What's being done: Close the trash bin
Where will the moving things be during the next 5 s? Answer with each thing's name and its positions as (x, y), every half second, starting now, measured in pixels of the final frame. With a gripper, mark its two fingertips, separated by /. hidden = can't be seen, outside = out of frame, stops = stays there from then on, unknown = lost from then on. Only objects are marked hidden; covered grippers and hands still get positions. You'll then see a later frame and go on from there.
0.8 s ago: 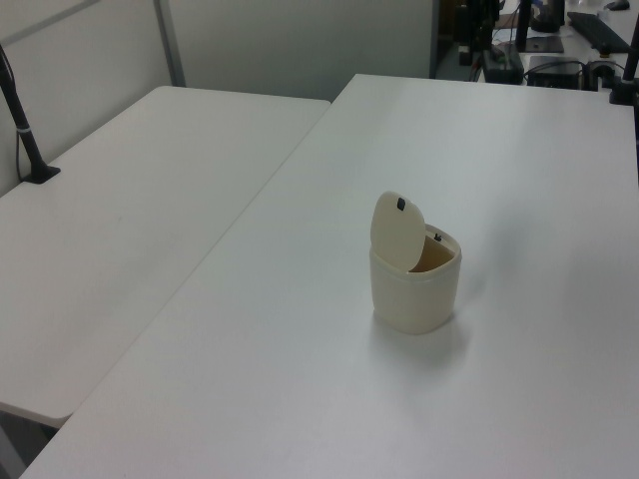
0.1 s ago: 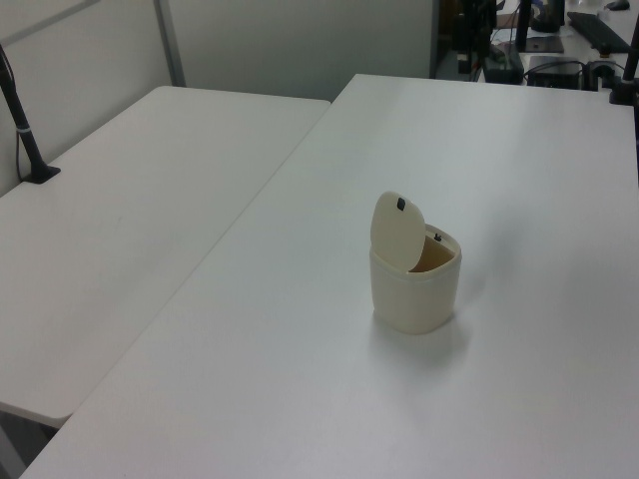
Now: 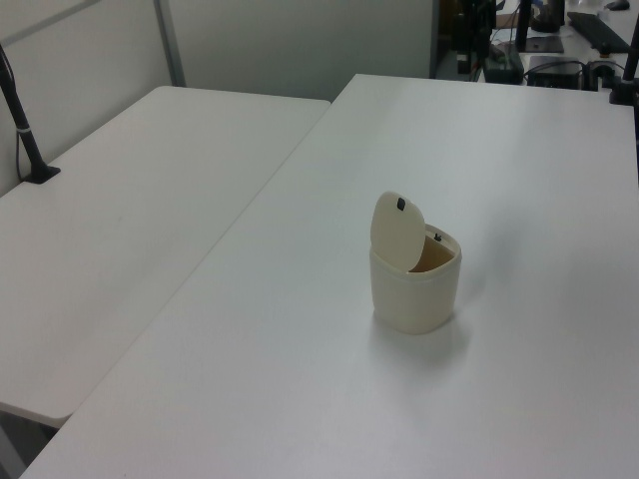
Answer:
cream trash bin lid: (398, 232) (398, 232) (398, 232) (398, 232) (398, 232) (401, 232) (404, 233) (412, 238) (415, 246) stops
gripper: (483, 59)/(465, 75) (467, 70)/(452, 84) (439, 100)/(442, 106) (410, 113)/(410, 113) (398, 156)/(398, 157) (384, 197)/(385, 197) (403, 202)/(403, 203) (417, 219)/(418, 219) (429, 239)/(430, 240) (429, 239)/(429, 239) (424, 186)/(425, 187)

